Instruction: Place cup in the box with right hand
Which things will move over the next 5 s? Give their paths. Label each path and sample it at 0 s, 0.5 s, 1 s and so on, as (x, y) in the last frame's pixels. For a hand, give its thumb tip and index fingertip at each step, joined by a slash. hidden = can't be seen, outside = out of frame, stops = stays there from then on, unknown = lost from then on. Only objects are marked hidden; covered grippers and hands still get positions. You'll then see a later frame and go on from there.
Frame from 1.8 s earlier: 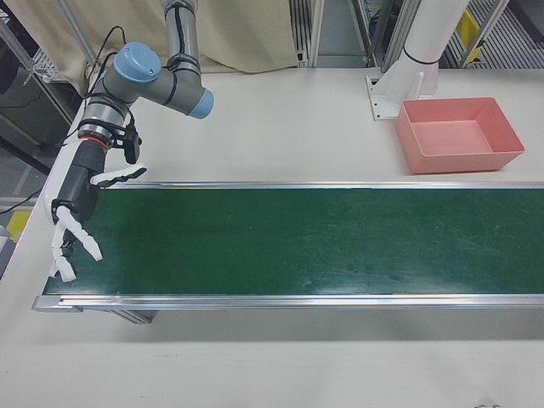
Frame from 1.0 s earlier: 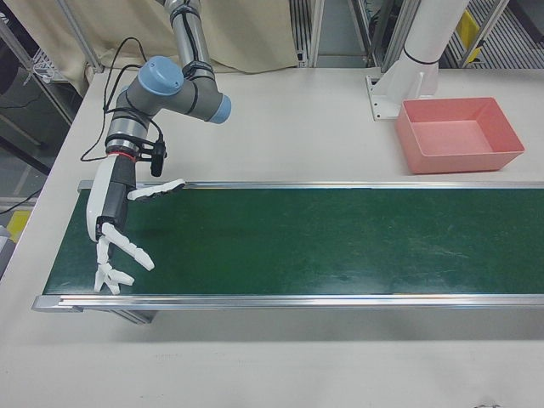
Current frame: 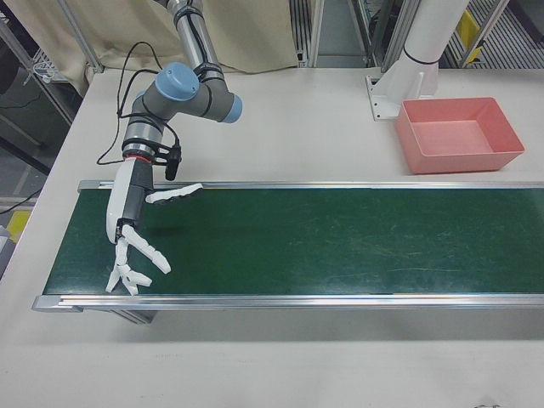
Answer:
blue plastic cup: hidden hidden hidden hidden hidden hidden hidden (541, 230) (517, 229) (490, 228) (462, 227)
five-fingered robot hand: (201, 185)/(168, 271) (209, 186)/(177, 272) (210, 185)/(179, 270) (210, 184)/(178, 267) (212, 183)/(181, 266) (215, 182)/(185, 265) (216, 182)/(187, 264) (217, 183)/(188, 264) (218, 183)/(190, 265) stops

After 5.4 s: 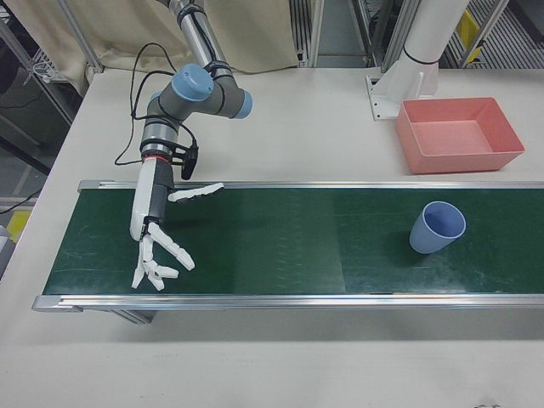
blue plastic cup: (438, 227) (405, 226) (372, 226) (340, 226) (307, 226) (276, 226) (248, 227) (219, 228) (216, 215) (224, 196) (261, 166)
five-fingered robot hand: (223, 184)/(192, 268) (223, 184)/(194, 266) (224, 185)/(197, 265) (225, 186)/(200, 264) (227, 188)/(202, 264) (229, 191)/(205, 265) (230, 193)/(207, 266) (232, 196)/(208, 268) (240, 187)/(216, 255) (250, 172)/(226, 234) (283, 145)/(266, 201)

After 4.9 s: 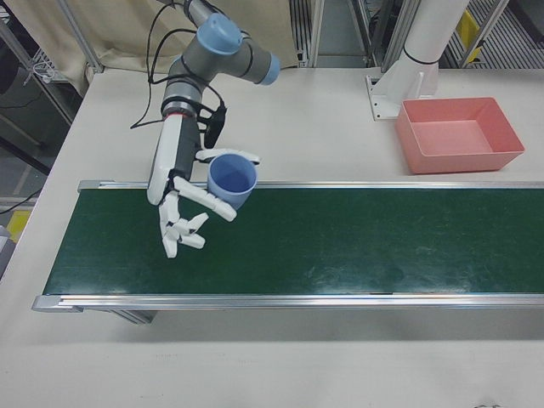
blue plastic cup: (231, 181) (361, 115) (458, 70) (476, 72) (477, 96) (474, 125) (478, 143) (490, 143) stops
five-fingered robot hand: (258, 160)/(234, 218) (367, 94)/(375, 146) (450, 49)/(479, 94) (472, 53)/(494, 91) (477, 62)/(495, 102) (478, 73)/(493, 116) (468, 69)/(485, 119) (437, 55)/(459, 113) (370, 88)/(379, 153) (254, 100)/(248, 169) (137, 112)/(118, 185)

